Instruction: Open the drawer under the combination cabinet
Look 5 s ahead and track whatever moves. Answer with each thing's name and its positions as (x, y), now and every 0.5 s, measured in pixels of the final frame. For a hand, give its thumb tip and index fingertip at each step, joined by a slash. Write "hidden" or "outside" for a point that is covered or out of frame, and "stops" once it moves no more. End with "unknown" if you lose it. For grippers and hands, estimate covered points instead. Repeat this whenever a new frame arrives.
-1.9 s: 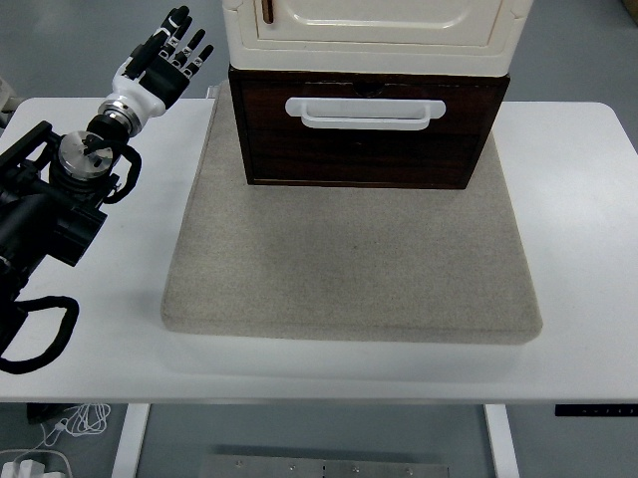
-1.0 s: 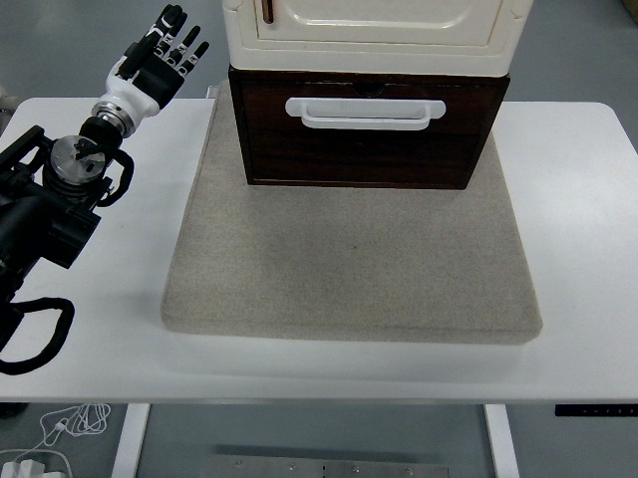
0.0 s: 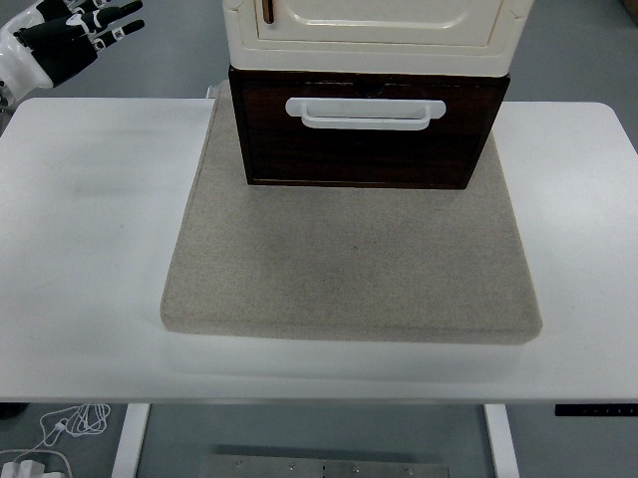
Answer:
black and white robot hand: (140, 5)/(113, 0) (104, 50)/(117, 2) (133, 114)/(167, 28) (182, 132)/(231, 37) (226, 158)/(291, 68) (261, 163)/(331, 85) (298, 152)/(363, 89) (321, 146)/(385, 91) (319, 150)/(384, 94) (322, 161)/(385, 105) (330, 171)/(390, 116)

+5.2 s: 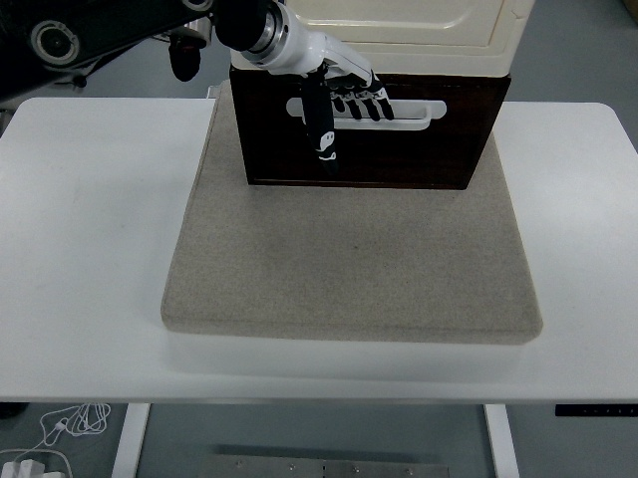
black and white robot hand: (332, 173)/(391, 118) (334, 160)/(387, 104) (339, 159)/(390, 102) (345, 163)/(397, 107) (350, 169)/(400, 113) (354, 176)/(403, 122) (354, 176)/(403, 123) (355, 179)/(407, 127) (357, 181)/(411, 129) (361, 184)/(417, 130) (362, 185)/(417, 131)

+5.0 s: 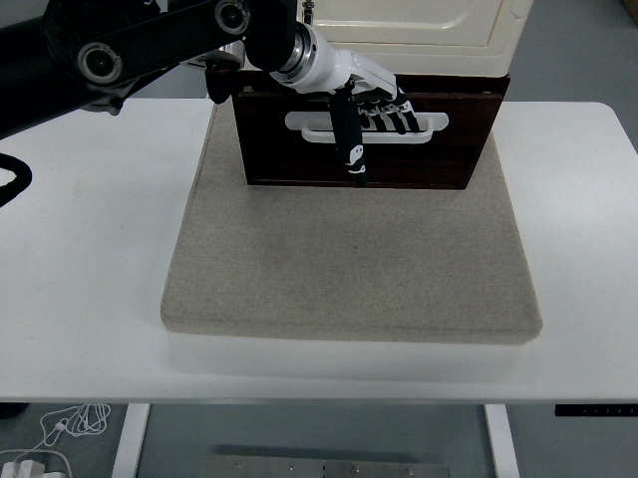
black and white robot hand: (362, 185)/(417, 131) (361, 186)/(416, 132) (364, 192)/(420, 137) (365, 195)/(424, 142) (369, 196)/(428, 141) (370, 198)/(429, 144) (373, 200)/(432, 145) (372, 199)/(431, 144) (368, 198)/(426, 144) (365, 200)/(422, 147) (363, 204)/(421, 150)

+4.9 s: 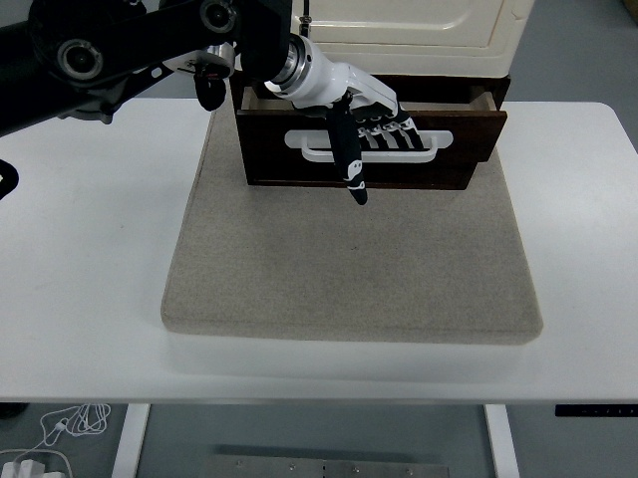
black and white robot hand: (363, 203)/(420, 149) (366, 206)/(426, 153) (370, 208)/(431, 154) (370, 207)/(431, 153) (367, 202)/(426, 148) (363, 204)/(423, 151) (364, 207)/(425, 154) (368, 208)/(429, 154) (373, 209)/(434, 154) (381, 207)/(442, 151) (411, 176)/(479, 111)

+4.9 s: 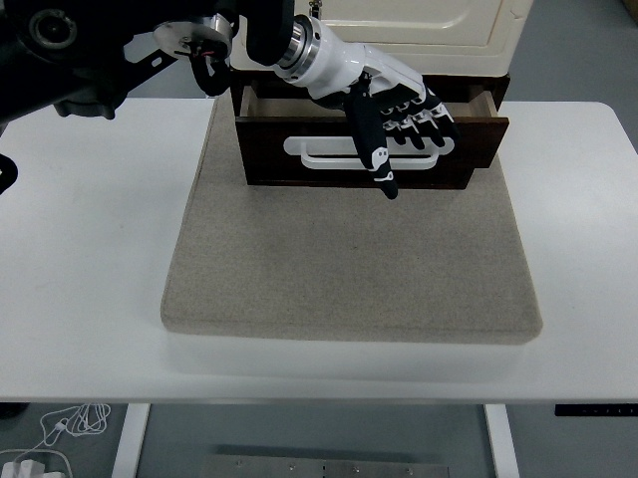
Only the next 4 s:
black and white robot hand: (393, 197)/(457, 139) (478, 99)/(562, 8) outside outside outside outside outside (154, 9)/(132, 1) (155, 11)/(142, 3)

